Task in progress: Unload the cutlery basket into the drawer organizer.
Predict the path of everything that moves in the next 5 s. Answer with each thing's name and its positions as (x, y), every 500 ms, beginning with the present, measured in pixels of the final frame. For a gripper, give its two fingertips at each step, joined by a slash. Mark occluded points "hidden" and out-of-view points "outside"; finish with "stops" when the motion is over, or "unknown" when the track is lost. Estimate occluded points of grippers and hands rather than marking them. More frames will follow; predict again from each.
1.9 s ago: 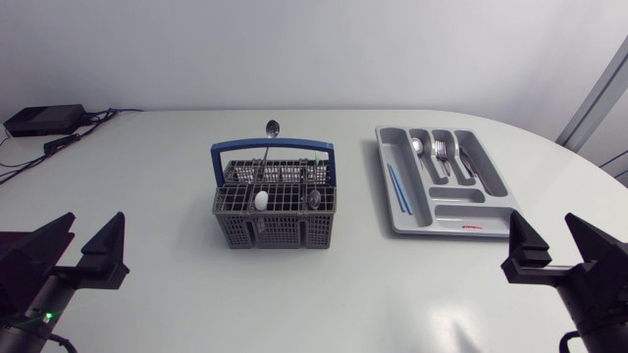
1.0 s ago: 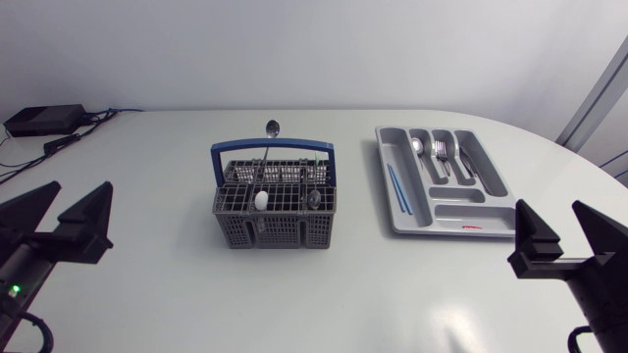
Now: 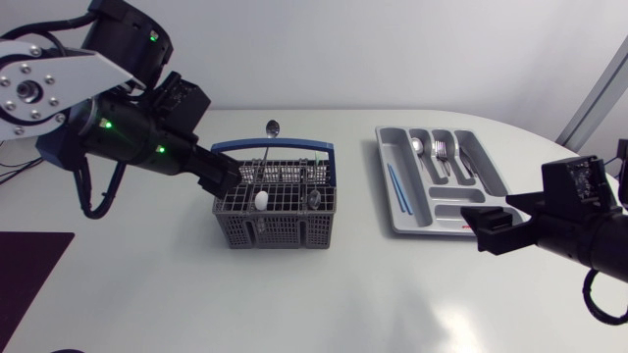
white plastic spoon: (261, 210) (261, 210) (261, 210) (261, 210) (261, 210) (261, 210) (261, 210) (260, 210) (255, 203) (249, 194) (252, 188)
robot's left gripper: (202, 169)/(241, 191) (234, 189)/(264, 212) (252, 195)/(268, 207) (261, 205)/(267, 210) (261, 187)/(264, 189) (255, 188)/(265, 196) (253, 200)/(267, 213) (260, 212)/(262, 214) (258, 202)/(259, 203) (247, 191)/(247, 192) (252, 195)/(252, 196)
robot's right gripper: (457, 212)/(506, 201) (431, 220)/(471, 203) (414, 223)/(452, 202) (414, 217)/(454, 196) (414, 217)/(454, 196) (409, 224)/(448, 201) (409, 227)/(448, 205) stops

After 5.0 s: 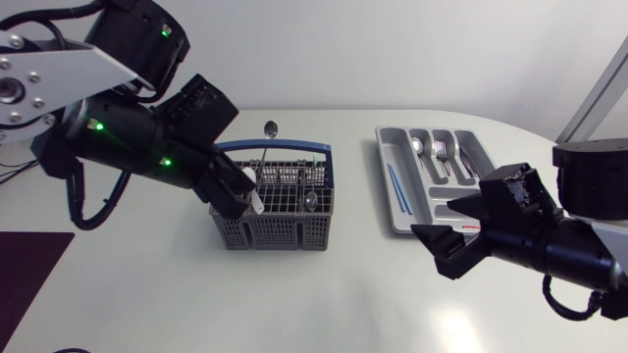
white plastic spoon: (252, 188) (265, 165) (342, 230) (351, 233) (353, 231) (351, 226) (376, 222) (431, 214) (465, 213) (474, 214) (477, 211)
robot's left gripper: (252, 195)/(252, 196) (263, 178)/(263, 179) (336, 244)/(336, 246) (350, 244)/(350, 245) (346, 239)/(346, 240) (344, 235)/(344, 236) (322, 156)/(334, 191) (311, 173)/(313, 225) (320, 195)/(305, 244) (324, 193)/(306, 239) (320, 195)/(302, 240)
robot's right gripper: (409, 231)/(448, 207) (398, 261)/(429, 216) (367, 284)/(385, 219) (356, 269)/(362, 233) (354, 249)/(357, 234) (349, 238)/(349, 236) (367, 235)/(367, 235) (436, 218)/(436, 218) (467, 218)/(467, 218) (476, 225)/(476, 225) (486, 207)/(486, 207)

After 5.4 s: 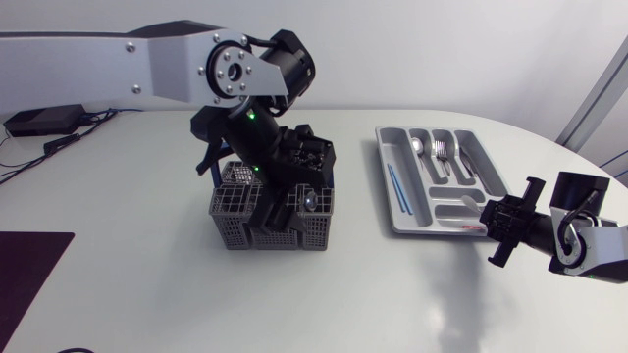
white plastic spoon: (479, 210) (472, 225) stops
small metal spoon: (310, 209) (310, 209) (310, 209) (310, 209) (311, 208) (309, 203) (299, 201) (290, 198) (334, 213) (365, 227) (374, 225)
robot's left gripper: (318, 197)/(299, 241) (321, 195)/(301, 237) (323, 189)/(301, 224) (320, 188)/(299, 213) (313, 204)/(304, 214) (305, 208)/(304, 209) (292, 203)/(291, 204) (275, 210)/(274, 212) (317, 224)/(316, 225) (349, 246)/(348, 247) (365, 238)/(364, 240)
robot's right gripper: (482, 218)/(485, 210) (482, 218)/(500, 187) (476, 227)/(498, 193) (474, 231)/(496, 196) (472, 231)/(493, 196) (471, 238)/(493, 203) (473, 236)/(496, 200) (461, 241)/(486, 202) (436, 241)/(466, 197) (392, 248)/(410, 206) (372, 235)/(382, 211)

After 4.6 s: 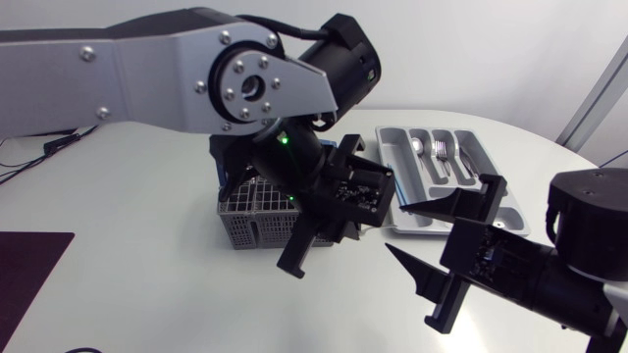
small metal spoon: (370, 229) (375, 223) (377, 221) (377, 220) (377, 220) (394, 221) (416, 224) (439, 224) (468, 216) (488, 208) (467, 217)
robot's left gripper: (353, 245)/(352, 246) (367, 235)/(366, 236) (360, 234)/(359, 236) (360, 235)/(359, 236) (360, 235)/(360, 236) (361, 236)/(360, 237) (365, 212)/(353, 243) (335, 143)/(331, 198) (289, 158)/(297, 210) (274, 165)/(282, 217) (271, 167)/(279, 219)
robot's right gripper: (386, 247)/(401, 209) (370, 233)/(379, 211) (379, 227)/(382, 219) (383, 221)/(383, 220) (374, 230)/(384, 206) (371, 221)/(374, 216) (374, 228)/(374, 228) (444, 216)/(444, 216) (472, 218)/(472, 218) (477, 206)/(477, 206) (474, 221)/(478, 213)

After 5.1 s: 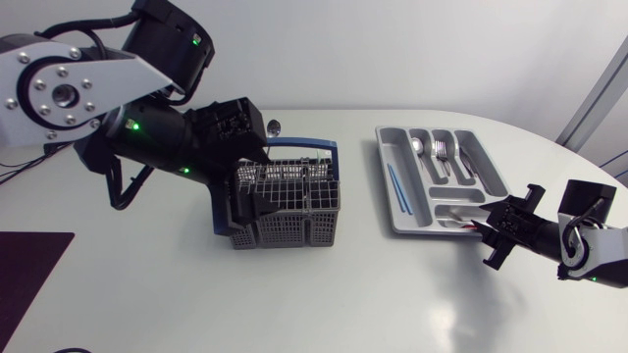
long metal spoon: (266, 157) (266, 157) (266, 157) (266, 157) (266, 157) (266, 157) (267, 156) (276, 158) (299, 171) (299, 171) (320, 183)
gray cutlery basket with blue handle: (279, 198) (279, 198) (279, 198) (279, 198) (278, 198) (278, 198) (276, 199) (272, 204) (276, 213) (276, 213) (279, 206)
green plastic spoon: (317, 170) (317, 170) (317, 170) (317, 170) (316, 170) (316, 170) (316, 172) (318, 189) (317, 218) (317, 218) (301, 231)
robot's left gripper: (268, 169)/(276, 221) (241, 184)/(253, 237) (226, 210)/(234, 229) (237, 212)/(238, 214) (238, 212)/(239, 213) (222, 243)/(222, 244) (230, 245)/(231, 246) (222, 224)/(223, 224) (224, 199)/(225, 199) (223, 191)/(224, 191) (241, 169)/(241, 169)
robot's right gripper: (471, 224)/(479, 210) (463, 209)/(484, 179) (401, 200)/(409, 188) (342, 186)/(342, 185) (331, 192)/(331, 192) (349, 149)/(349, 149) (332, 151)/(332, 151) (314, 180)/(314, 180) (333, 177)/(333, 177) (337, 225)/(337, 225) (309, 243)/(309, 243)

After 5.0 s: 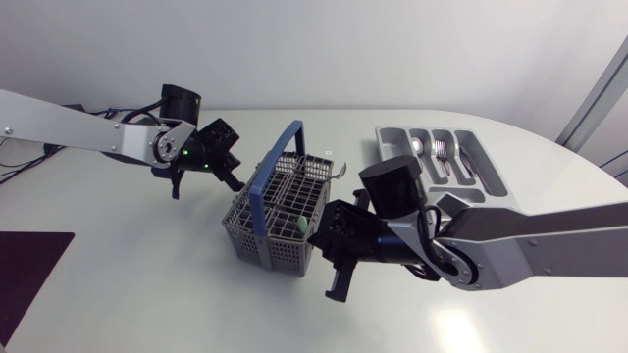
long metal spoon: (320, 183) (321, 186) (321, 186) (321, 186) (321, 186) (321, 186) (321, 186) (323, 185) (331, 174) (343, 156) (349, 145)
gray cutlery basket with blue handle: (279, 206) (279, 206) (279, 206) (279, 206) (279, 206) (279, 206) (279, 206) (276, 201) (270, 199) (263, 200) (258, 201)
green plastic spoon: (301, 231) (295, 232) (295, 232) (295, 232) (295, 232) (295, 232) (295, 232) (297, 231) (290, 228) (278, 225) (271, 223)
robot's left gripper: (241, 169)/(241, 169) (226, 156)/(227, 157) (222, 158)/(229, 171) (233, 203)/(234, 206) (230, 206)/(230, 208) (233, 209)/(234, 212) (235, 210)/(236, 215) (238, 215)/(239, 220) (236, 214)/(237, 219) (235, 222)/(236, 226) (236, 221)/(237, 226)
robot's right gripper: (309, 243)/(309, 243) (328, 215)/(328, 215) (354, 213)/(356, 210) (350, 184)/(358, 172) (356, 199)/(362, 162) (360, 203)/(348, 166) (353, 187)/(338, 161) (346, 185)/(338, 175) (347, 193)/(346, 192) (348, 173)/(347, 173) (412, 170)/(412, 169)

